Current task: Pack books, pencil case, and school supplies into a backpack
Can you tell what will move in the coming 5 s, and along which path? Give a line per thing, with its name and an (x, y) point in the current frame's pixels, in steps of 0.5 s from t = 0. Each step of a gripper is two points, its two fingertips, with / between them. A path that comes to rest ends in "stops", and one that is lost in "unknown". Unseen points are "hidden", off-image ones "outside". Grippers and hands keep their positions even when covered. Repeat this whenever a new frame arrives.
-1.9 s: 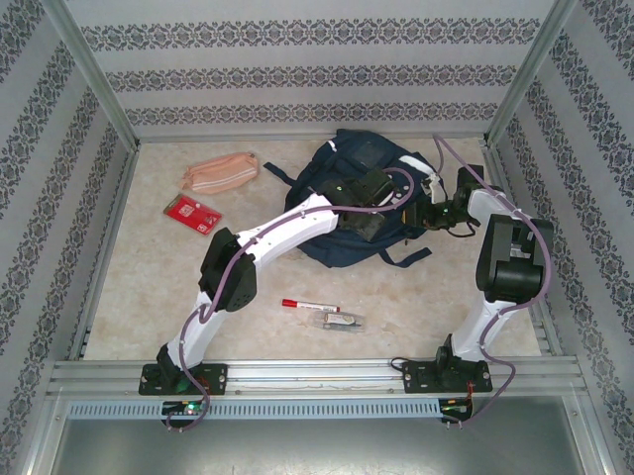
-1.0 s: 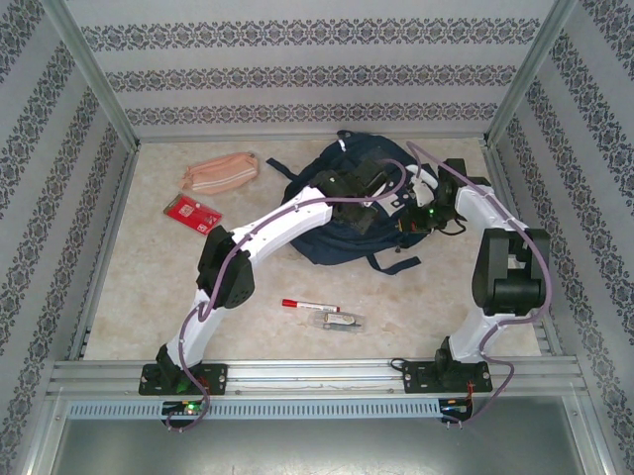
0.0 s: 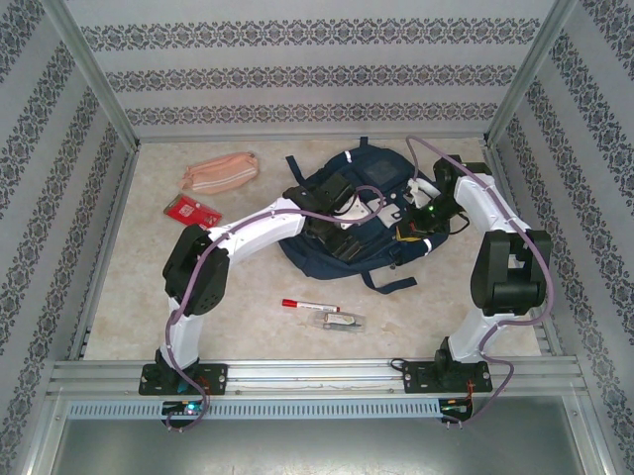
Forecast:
left gripper: (350, 261)/(360, 250) (343, 264)/(355, 254) (337, 254)/(347, 246) (335, 246)/(343, 239) (337, 245)/(345, 238) (338, 245)/(346, 238) (340, 244)/(348, 237) (342, 242)/(352, 234) (346, 238)/(358, 228) (352, 237)/(363, 225) (355, 236)/(366, 224)
right gripper: (397, 229)/(399, 238) (397, 229)/(399, 238) (395, 230)/(398, 240) (391, 237)/(394, 247) (388, 240)/(392, 250) (388, 237)/(392, 247) (390, 238)/(394, 247) (387, 238)/(392, 248) (375, 238)/(380, 249) (363, 238)/(366, 251) (376, 226)/(378, 244)

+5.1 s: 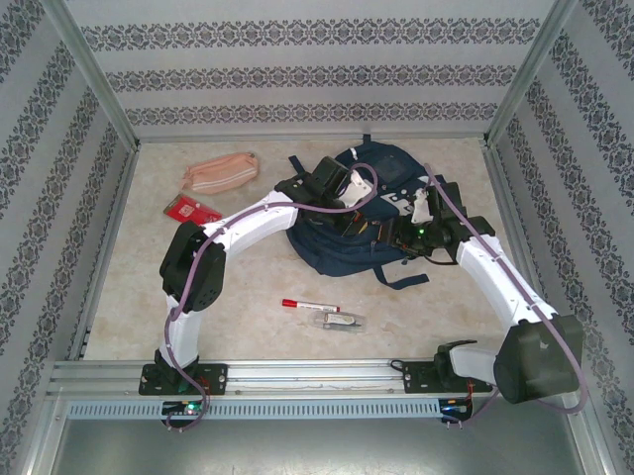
left gripper: (356, 236)/(367, 224) (357, 236)/(368, 225) (355, 240)/(365, 231) (352, 239)/(359, 225) (366, 262)/(367, 244) (373, 253)/(373, 236) (370, 250)/(370, 237) (353, 249)/(355, 238) (338, 250)/(343, 240) (350, 256)/(356, 243) (349, 258)/(355, 243)
right gripper: (379, 224)/(381, 242) (379, 213)/(390, 237) (376, 219)/(383, 238) (375, 212)/(377, 227) (373, 212)/(377, 227) (373, 212)/(377, 227) (371, 212)/(375, 227) (379, 211)/(385, 225) (390, 212)/(400, 233) (385, 222)/(401, 252) (376, 232)/(386, 252)

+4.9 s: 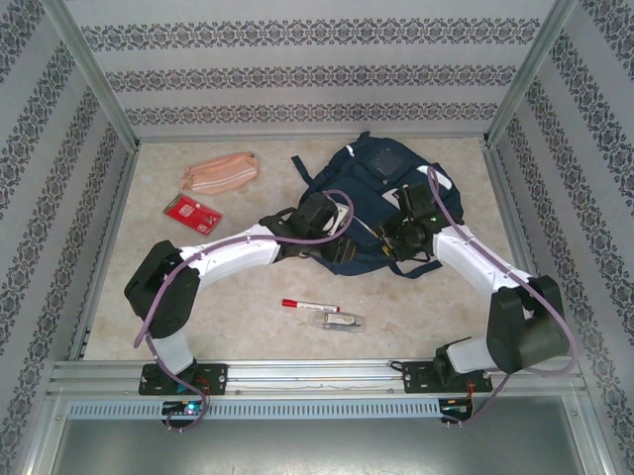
left gripper: (350, 260)/(356, 245) (346, 251)/(352, 236) (349, 239)/(355, 225) (345, 241)/(351, 227) (351, 241)/(354, 226) (351, 240)/(352, 226) (338, 236)/(340, 224) (330, 239)/(336, 229) (343, 246)/(350, 232) (330, 240)/(336, 227) (323, 235)/(328, 223)
right gripper: (376, 232)/(386, 252) (374, 232)/(382, 249) (372, 208)/(379, 223) (373, 203)/(380, 216) (373, 203)/(380, 216) (373, 202)/(380, 214) (382, 201)/(390, 214) (391, 200)/(401, 212) (390, 201)/(401, 212) (395, 201)/(406, 212) (398, 201)/(410, 212)

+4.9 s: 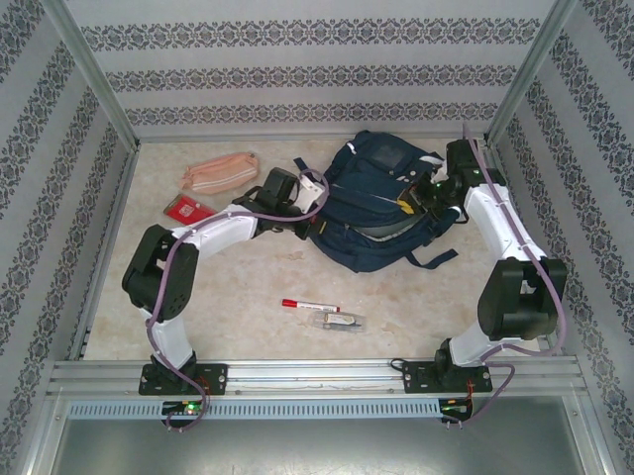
navy blue backpack: (382, 201) (384, 202) (384, 202) (384, 203) (383, 204) (382, 205) (381, 208) (381, 208) (374, 207) (366, 206) (361, 206)
left gripper: (319, 235)/(325, 223) (337, 238)/(343, 225) (349, 243)/(354, 229) (351, 246)/(356, 232) (351, 248)/(356, 235) (350, 250)/(356, 238) (357, 255)/(364, 242) (358, 253)/(365, 241) (340, 246)/(346, 235) (316, 237)/(322, 227) (297, 231)/(302, 220)
right gripper: (398, 201)/(409, 212) (400, 202)/(411, 213) (400, 203)/(412, 214) (401, 204)/(416, 218) (404, 206)/(422, 224) (406, 208)/(428, 230) (385, 215)/(404, 243) (374, 220)/(389, 253) (371, 221)/(385, 248) (371, 221)/(383, 238) (370, 223)/(379, 235)

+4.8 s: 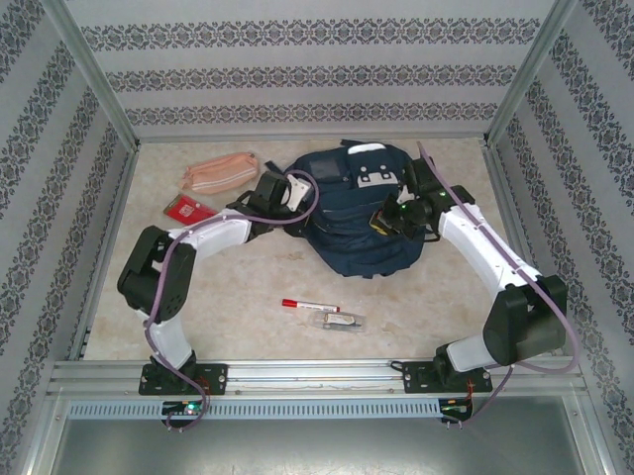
small red notebook: (192, 214) (192, 214) (192, 214) (192, 214) (193, 215) (200, 228) (222, 268) stops
left gripper: (302, 233)/(308, 223) (290, 229)/(294, 217) (279, 226)/(280, 211) (252, 223)/(258, 208) (211, 225)/(229, 211) (212, 242)/(231, 227) (233, 281)/(250, 267) (201, 280)/(219, 259) (202, 288)/(221, 267) stops
right gripper: (371, 221)/(381, 233) (367, 225)/(376, 239) (362, 230)/(372, 246) (358, 236)/(367, 254) (353, 242)/(360, 261) (337, 240)/(344, 260) (296, 241)/(301, 258) (242, 243)/(248, 257) (231, 253)/(239, 265) (231, 261)/(241, 271) (235, 265)/(243, 274)

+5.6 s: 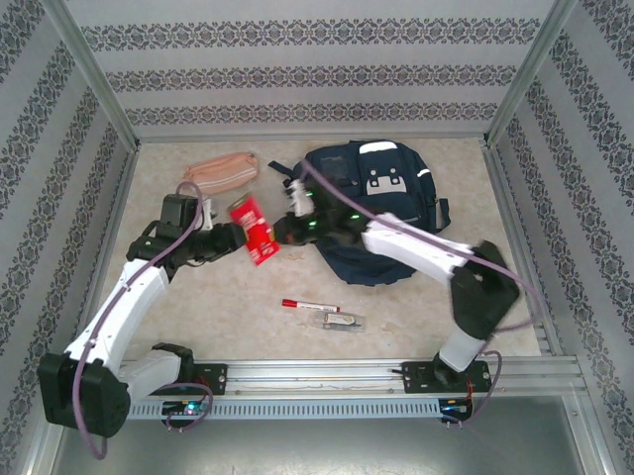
small red notebook: (254, 229) (428, 188) (422, 203) (413, 219) (392, 239) (382, 253) (375, 223) hidden hidden hidden hidden
left gripper: (243, 243)/(244, 231) (342, 257)/(351, 247) (344, 250)/(353, 241) (347, 236)/(356, 229) (351, 205)/(359, 199) (353, 201)/(361, 195) (362, 201)/(370, 193) (369, 199)/(377, 190) (369, 195)/(377, 185) (362, 190)/(370, 180) (355, 194)/(363, 184)
right gripper: (270, 230)/(274, 238) (430, 211)/(432, 220) (427, 221)/(430, 230) (421, 233)/(425, 242) (403, 251)/(407, 262) (393, 256)/(398, 266) (386, 231)/(391, 242) (367, 214)/(372, 225) (346, 212)/(350, 222) (350, 211)/(355, 221) (354, 211)/(359, 223)

